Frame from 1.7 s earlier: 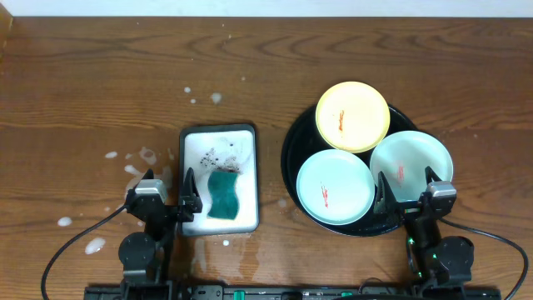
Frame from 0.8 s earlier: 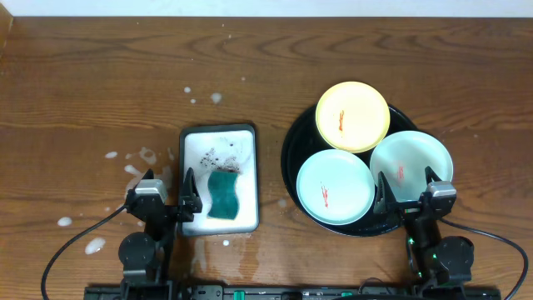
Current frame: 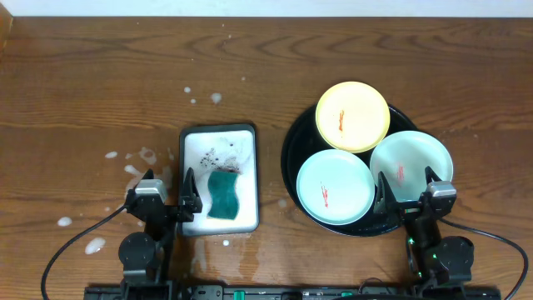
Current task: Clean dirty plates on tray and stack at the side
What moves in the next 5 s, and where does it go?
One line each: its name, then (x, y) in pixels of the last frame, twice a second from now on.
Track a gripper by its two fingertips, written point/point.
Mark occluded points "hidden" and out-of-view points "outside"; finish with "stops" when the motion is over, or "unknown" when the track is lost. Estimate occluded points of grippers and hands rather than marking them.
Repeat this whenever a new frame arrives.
robot's left gripper: (150, 171)/(187, 169) (150, 171)/(187, 169) (150, 171)/(187, 169) (150, 171)/(187, 169) (150, 171)/(187, 169) (150, 171)/(187, 169) (150, 171)/(187, 169) (150, 171)/(187, 169) (155, 162)/(194, 165) (168, 154)/(205, 153) (198, 187)/(232, 184)
robot's right gripper: (382, 173)/(425, 169) (382, 173)/(425, 169) (382, 173)/(425, 169) (382, 173)/(425, 169) (382, 173)/(425, 169) (382, 173)/(425, 169) (382, 173)/(425, 169) (382, 173)/(425, 169) (376, 178)/(418, 170) (374, 158)/(417, 157) (357, 169)/(388, 170)

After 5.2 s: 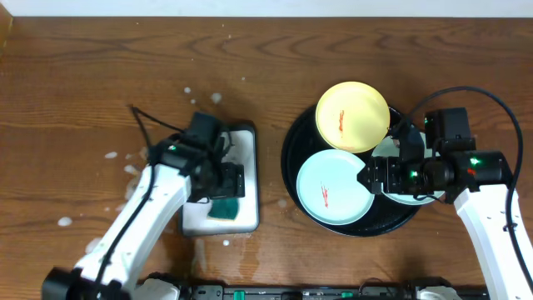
green and yellow sponge: (223, 195) (223, 195) (222, 188) (246, 171) (295, 173) (326, 179) (314, 177) (329, 185) (317, 186) (313, 173) (330, 171)
light blue plate: (336, 187) (336, 187) (336, 187) (332, 184) (331, 182) (330, 181) (328, 179) (329, 181) (329, 181) (328, 176) (328, 175)
light blue plate: (411, 167) (411, 167) (411, 167) (412, 167) (412, 167) (412, 168) (412, 171) (412, 169) (412, 168) (412, 178) (412, 179)
yellow plate: (352, 117) (352, 117) (352, 117) (354, 115) (355, 115) (356, 114) (359, 114) (355, 114) (355, 114) (367, 115) (370, 116)
robot's left gripper: (206, 189)/(240, 188) (215, 193)/(231, 192) (220, 184)/(222, 184) (238, 165)/(240, 165) (302, 155)/(304, 155) (327, 177)/(329, 177) (295, 174)/(297, 174) (338, 180)/(340, 180) (316, 190)/(318, 190) (305, 167)/(307, 167) (340, 166)/(342, 167)
robot's right gripper: (360, 177)/(390, 178) (363, 192)/(389, 195) (369, 189)/(389, 192) (363, 186)/(370, 187) (366, 182)/(366, 182) stops

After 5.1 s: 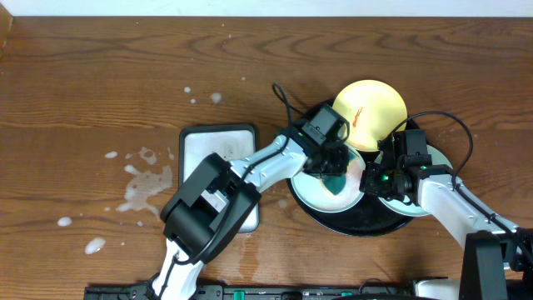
green and yellow sponge: (335, 172) (331, 190) (306, 168) (262, 169) (230, 171) stops
light blue plate: (328, 175) (329, 177) (327, 173) (336, 171) (345, 167) (353, 157) (339, 147) stops
robot's left gripper: (342, 169)/(344, 169) (332, 186)/(334, 187) (291, 164)/(294, 164) (261, 148)/(264, 148) (220, 164)/(227, 163) (208, 161)/(231, 158) (197, 163)/(233, 159) stops
robot's right gripper: (364, 183)/(364, 183) (364, 182)/(364, 182) (364, 183)/(364, 183) (368, 183)/(368, 183) (387, 163)/(387, 163) (384, 152)/(384, 152) (367, 139)/(367, 139) stops

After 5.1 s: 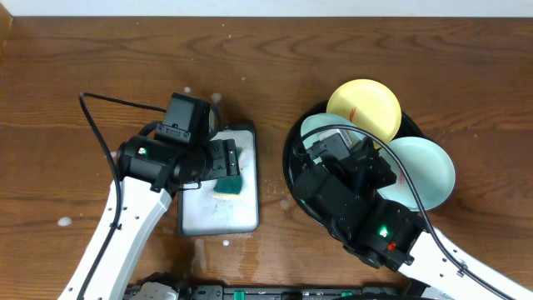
light blue plate: (336, 146) (349, 148) (397, 132) (484, 123) (492, 153) stops
light blue plate: (413, 173) (413, 173) (413, 173) (413, 173) (413, 173) (413, 173) (410, 174) (388, 177) (357, 180) (345, 181) (345, 181)
yellow plate: (363, 115) (363, 115) (363, 115) (363, 115) (363, 115) (363, 115) (354, 110) (349, 107) stops
robot's left gripper: (196, 163)/(233, 159) (196, 163)/(233, 159) (196, 163)/(233, 159) (196, 163)/(233, 159) (196, 163)/(233, 159) (196, 163)/(233, 159) (196, 163)/(233, 159) (196, 163)/(233, 159) (197, 163)/(234, 159) (210, 172)/(231, 171) (220, 177)/(231, 176)
robot's right gripper: (369, 139)/(369, 139) (378, 139)/(378, 139) (426, 131)/(426, 131) (524, 154)/(524, 154) (514, 155)/(527, 178) (451, 156)/(471, 168) (444, 184)/(444, 184) (408, 177)/(408, 177) (379, 175)/(391, 177) (377, 174)/(388, 175) (382, 177)/(391, 178)

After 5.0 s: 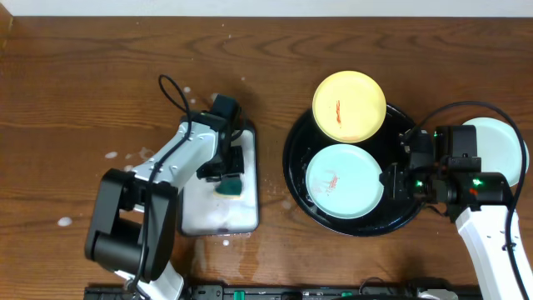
green and yellow sponge: (229, 174) (227, 180) (239, 179) (298, 162) (321, 177) (318, 175) (342, 172) (349, 178) (323, 169) (339, 169) (336, 175)
yellow plate: (349, 107) (349, 107) (349, 107) (351, 107) (355, 106) (361, 106) (361, 107) (361, 107) (364, 107) stops
robot's left gripper: (220, 177)/(231, 176) (224, 177)/(234, 177) (225, 175)/(227, 175) (309, 160)/(311, 160) (343, 187)/(345, 188) (305, 175)/(307, 176) (344, 171)/(346, 171) (343, 178)/(346, 178) (302, 167)/(304, 168) (347, 169)/(352, 170) (322, 178)/(324, 178)
robot's right gripper: (382, 177)/(391, 178) (380, 183)/(393, 185) (376, 177)/(387, 178) (376, 177)/(376, 177) (376, 177)/(376, 177) (374, 180)/(374, 180) stops

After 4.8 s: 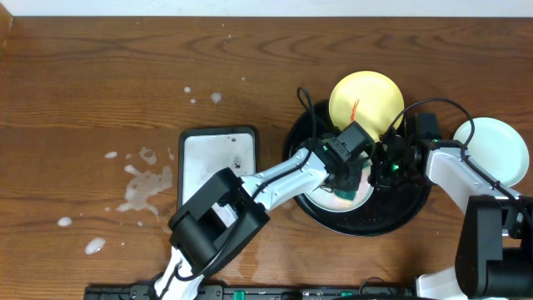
green and yellow sponge: (351, 178) (319, 167) (299, 154) (245, 172) (234, 188) (234, 203) (234, 209) stops
light blue plate: (336, 175) (337, 175) (337, 178) (338, 178) (346, 172) (355, 165) (357, 158) (350, 152) (352, 152) (352, 152) (355, 156)
robot's left gripper: (343, 179)/(345, 179) (303, 164)/(305, 165) (282, 143)/(284, 144) (228, 166)/(234, 166) (215, 172)/(245, 171) (199, 172)/(237, 172) stops
robot's right gripper: (372, 181)/(372, 181) (372, 181)/(372, 181) (383, 177)/(383, 177) (380, 172)/(391, 173) (372, 175)/(372, 175) (389, 166)/(389, 166) (392, 154)/(392, 154) (381, 156)/(381, 156) stops

